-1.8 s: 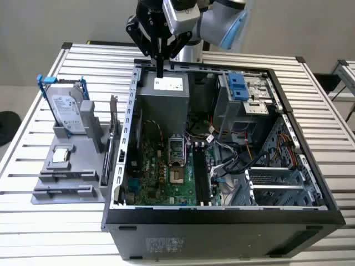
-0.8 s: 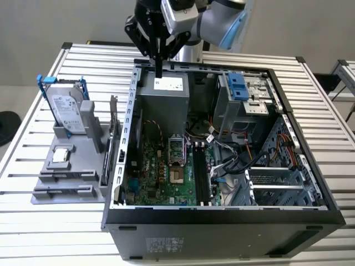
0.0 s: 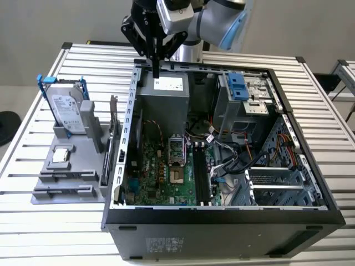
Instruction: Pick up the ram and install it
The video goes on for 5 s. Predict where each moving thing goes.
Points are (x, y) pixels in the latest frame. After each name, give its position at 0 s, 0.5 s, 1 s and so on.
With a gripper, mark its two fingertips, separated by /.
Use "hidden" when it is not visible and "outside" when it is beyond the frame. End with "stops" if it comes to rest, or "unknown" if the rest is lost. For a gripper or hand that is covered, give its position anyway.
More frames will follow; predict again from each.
black robot gripper: (154, 78)/(158, 78) (151, 78)/(155, 78) (149, 78)/(152, 78) (147, 78)/(150, 78) (146, 78)/(149, 78) (144, 78)/(148, 78) (143, 78)/(146, 78) (142, 78)/(145, 78) (139, 78)/(143, 78) (137, 77)/(140, 77) (134, 77)/(138, 77)

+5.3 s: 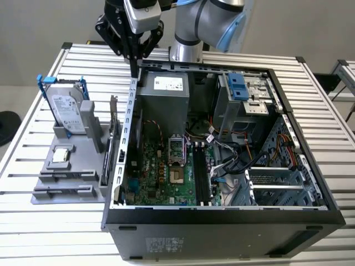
black robot gripper: (133, 77)/(136, 77) (131, 77)/(135, 77) (129, 77)/(132, 77) (126, 77)/(129, 77) (124, 77)/(127, 77) (122, 77)/(125, 77) (120, 77)/(123, 77) (118, 77)/(121, 77) (116, 77)/(119, 77) (114, 77)/(117, 77) (112, 77)/(115, 77)

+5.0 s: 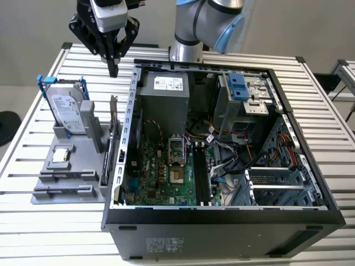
black robot gripper: (112, 77)/(115, 77) (110, 77)/(113, 77) (108, 77)/(112, 77) (106, 77)/(110, 77) (105, 77)/(108, 77) (104, 77)/(107, 77) (102, 77)/(106, 77) (101, 76)/(105, 76) stops

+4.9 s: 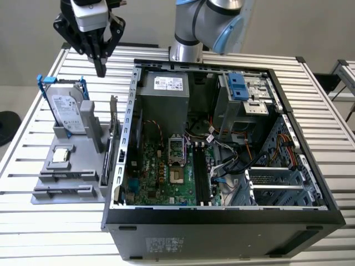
black robot gripper: (99, 76)/(103, 76) (97, 77)/(101, 77) (95, 77)/(98, 77) (92, 77)/(95, 77) (89, 77)/(92, 77) (86, 77)/(89, 77) (83, 77)/(86, 77) (80, 77)/(83, 77) (77, 77)/(81, 77) (75, 77)/(78, 77) (72, 77)/(75, 77)

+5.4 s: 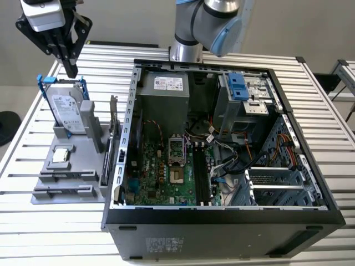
black robot gripper: (70, 78)/(73, 78) (68, 78)/(71, 78) (66, 78)/(69, 78) (64, 78)/(67, 78) (62, 78)/(65, 78) (60, 78)/(63, 78) (58, 78)/(61, 78) (55, 78)/(59, 78) (53, 78)/(56, 78) (50, 78)/(53, 78) (47, 78)/(51, 78)

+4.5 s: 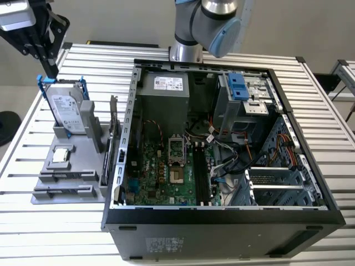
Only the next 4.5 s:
black robot gripper: (50, 78)/(53, 78) (47, 78)/(51, 78) (45, 78)/(48, 78) (43, 78)/(46, 78) (41, 78)/(44, 78) (39, 78)/(42, 78) stops

